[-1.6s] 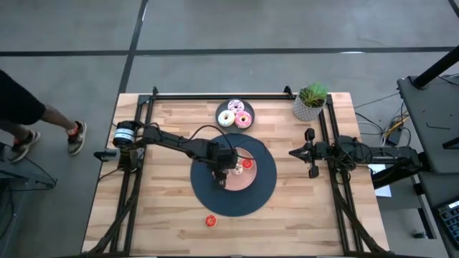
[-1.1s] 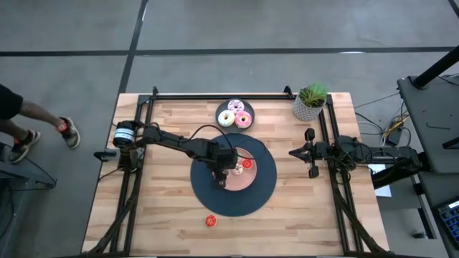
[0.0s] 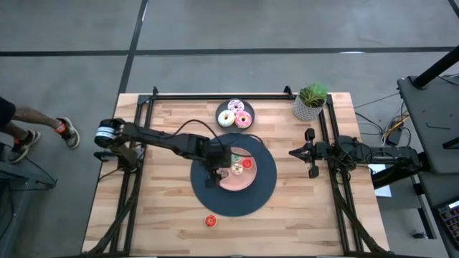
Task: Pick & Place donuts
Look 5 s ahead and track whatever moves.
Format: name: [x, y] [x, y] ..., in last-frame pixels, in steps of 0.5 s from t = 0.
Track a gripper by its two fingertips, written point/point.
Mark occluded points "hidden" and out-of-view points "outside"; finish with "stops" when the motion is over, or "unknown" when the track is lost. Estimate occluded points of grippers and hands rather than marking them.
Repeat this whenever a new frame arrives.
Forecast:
robot's left gripper: [224, 166]/[223, 177] [219, 179]/[217, 191] [211, 204]/[204, 216] [206, 219]/[197, 231] [213, 227]/[204, 239] [215, 225]/[207, 236] [217, 221]/[210, 232] [215, 217]/[209, 228] stops

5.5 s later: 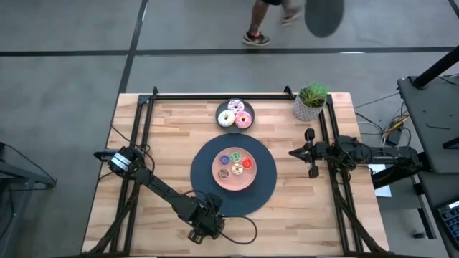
robot's left gripper: [217, 217]/[211, 229] [216, 218]/[211, 227] [216, 218]/[212, 227] [217, 214]/[213, 223] [232, 197]/[229, 206] [240, 173]/[239, 182] [240, 172]/[239, 181] [238, 171]/[237, 180] [235, 174]/[235, 182] [235, 177]/[235, 185] [235, 178]/[235, 186]

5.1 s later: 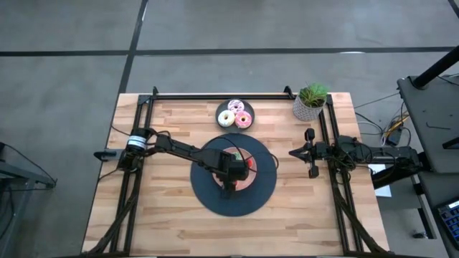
robot's left gripper: [235, 178]/[235, 187] [235, 177]/[235, 187] [235, 176]/[235, 187] [236, 176]/[235, 187] [236, 177]/[235, 187] [236, 175]/[235, 188] [236, 174]/[235, 187] [239, 173]/[239, 186] [238, 171]/[237, 179] [235, 173]/[235, 174] [222, 163]/[222, 163]

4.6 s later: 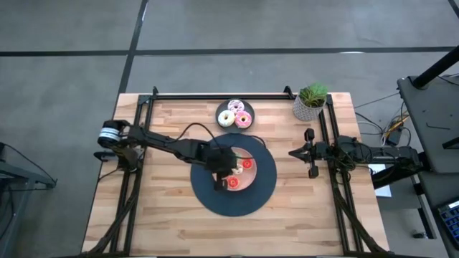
robot's left gripper: [233, 172]/[233, 172] [218, 160]/[218, 160] [204, 156]/[204, 156] [196, 156]/[196, 156] [192, 156]/[192, 156] [189, 157]/[189, 157] [187, 159]/[187, 159] [185, 158]/[185, 158] [184, 157]/[184, 157] [182, 156]/[182, 156] [181, 154]/[181, 154]

